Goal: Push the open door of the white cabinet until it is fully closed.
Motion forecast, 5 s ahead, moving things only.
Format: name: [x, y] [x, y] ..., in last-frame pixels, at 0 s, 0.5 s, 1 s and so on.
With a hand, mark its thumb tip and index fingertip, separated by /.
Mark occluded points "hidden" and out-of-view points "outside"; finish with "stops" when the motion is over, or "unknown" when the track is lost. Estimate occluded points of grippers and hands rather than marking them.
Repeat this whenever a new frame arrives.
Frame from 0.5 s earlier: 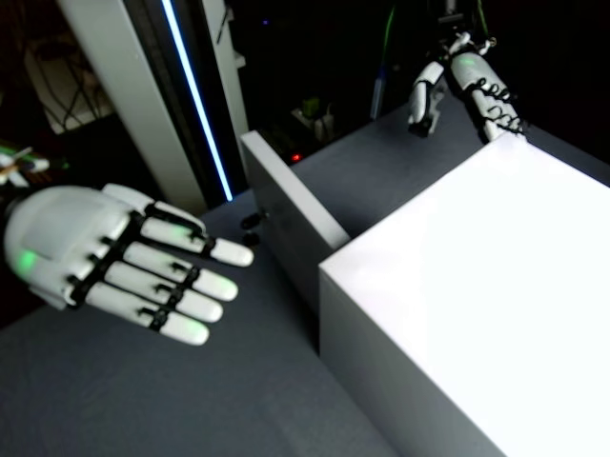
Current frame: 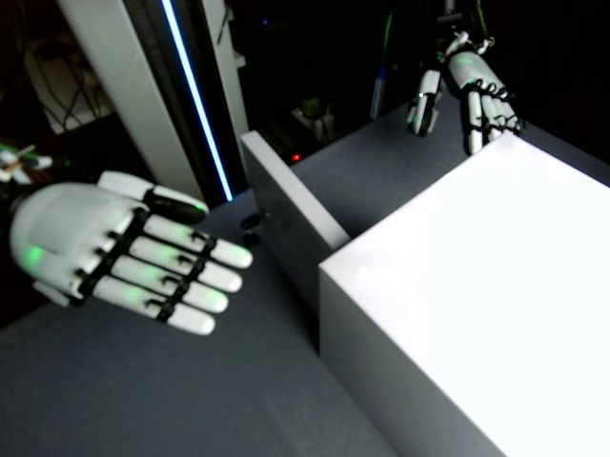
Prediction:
white cabinet door: [292, 228] [292, 228] [292, 228] [311, 222] [334, 218] [352, 219] hidden hidden hidden hidden hidden
left robot hand: [205, 212]/[249, 260] [213, 206]/[259, 244] [220, 200]/[270, 228] [241, 203]/[290, 216] [268, 197]/[315, 199] [294, 197]/[342, 195] [311, 201]/[359, 197] [327, 206]/[374, 201] [314, 202]/[368, 197] [284, 190]/[349, 188] [259, 181]/[334, 180]
right robot hand: [417, 131]/[475, 152] [418, 131]/[478, 152] [419, 131]/[481, 152] [423, 132]/[484, 151] [426, 131]/[487, 150] [425, 131]/[488, 150] [425, 132]/[488, 150] [425, 132]/[488, 150] [426, 132]/[489, 149] stops

